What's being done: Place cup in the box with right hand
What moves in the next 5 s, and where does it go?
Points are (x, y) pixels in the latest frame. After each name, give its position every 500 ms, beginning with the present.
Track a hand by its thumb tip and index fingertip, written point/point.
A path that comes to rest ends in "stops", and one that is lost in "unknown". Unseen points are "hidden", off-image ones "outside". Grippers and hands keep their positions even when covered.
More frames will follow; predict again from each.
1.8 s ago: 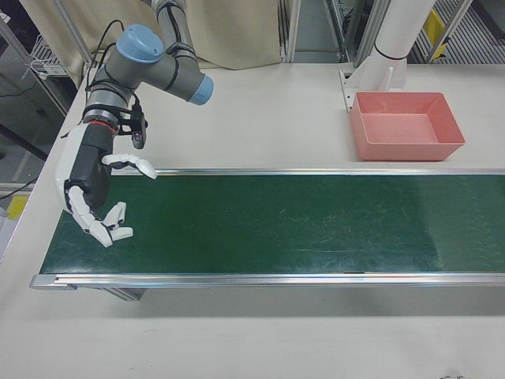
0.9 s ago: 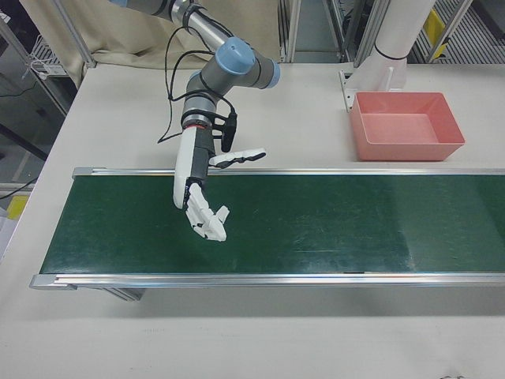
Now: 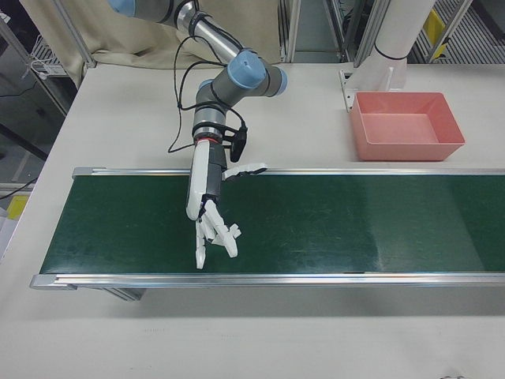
white five-fingered robot hand: (267, 167)/(235, 256) (273, 165)/(239, 255) (278, 164)/(249, 251) (282, 165)/(258, 249) (287, 167)/(267, 250) (290, 169)/(273, 251) (290, 170)/(274, 251) (290, 169)/(274, 252) (290, 169)/(273, 252) (302, 166)/(288, 256) (317, 180)/(300, 261)

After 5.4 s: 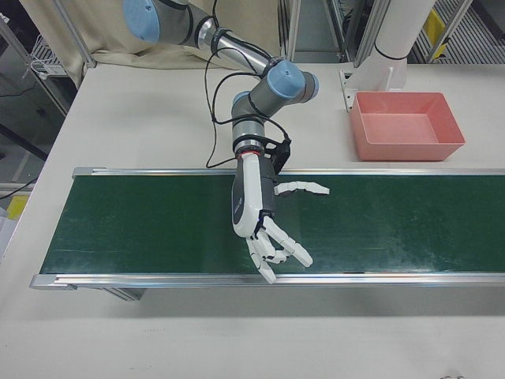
blue plastic cup: hidden hidden hidden hidden hidden hidden hidden hidden (501, 225) (489, 224) (474, 223)
white five-fingered robot hand: (329, 192)/(310, 265) (342, 198)/(326, 265) (351, 196)/(337, 263) (351, 180)/(339, 260) (350, 181)/(339, 258) (350, 183)/(338, 256) (349, 186)/(336, 257) (348, 188)/(335, 259) (348, 189)/(334, 260) (350, 189)/(337, 259) (353, 187)/(342, 257)

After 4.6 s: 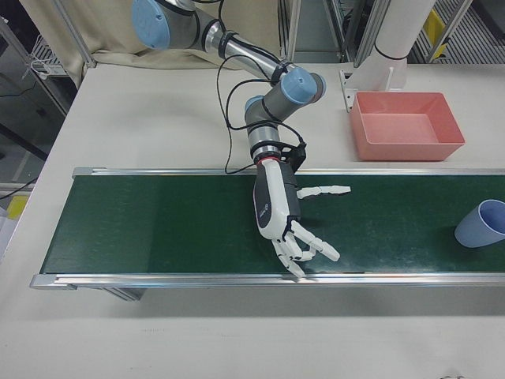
blue plastic cup: (486, 223) (471, 223) (455, 223) (439, 223) (423, 223) (406, 223) (388, 223) (372, 223) (355, 223) (339, 223) (324, 222)

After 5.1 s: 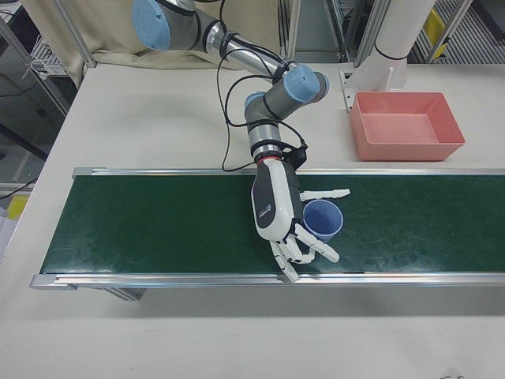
blue plastic cup: (322, 222) (350, 190) (378, 159) (405, 128) (429, 102) (444, 84) (439, 90) (433, 95) (421, 111) (406, 132) (408, 131)
white five-fingered robot hand: (350, 192)/(338, 261) (368, 162)/(371, 223) (387, 132)/(404, 186) (407, 104)/(435, 150) (431, 82)/(458, 120) (448, 68)/(472, 101) (447, 70)/(463, 108) (447, 72)/(454, 115) (448, 64)/(453, 113) (448, 54)/(454, 107) (387, 71)/(395, 139)

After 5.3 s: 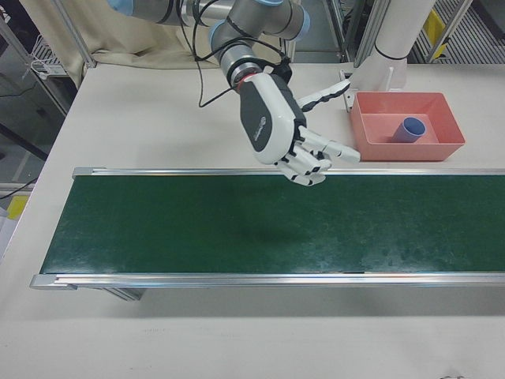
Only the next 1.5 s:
white five-fingered robot hand: (350, 82)/(359, 158) (238, 126)/(229, 211) (149, 140)/(122, 222) (76, 133)/(30, 202)

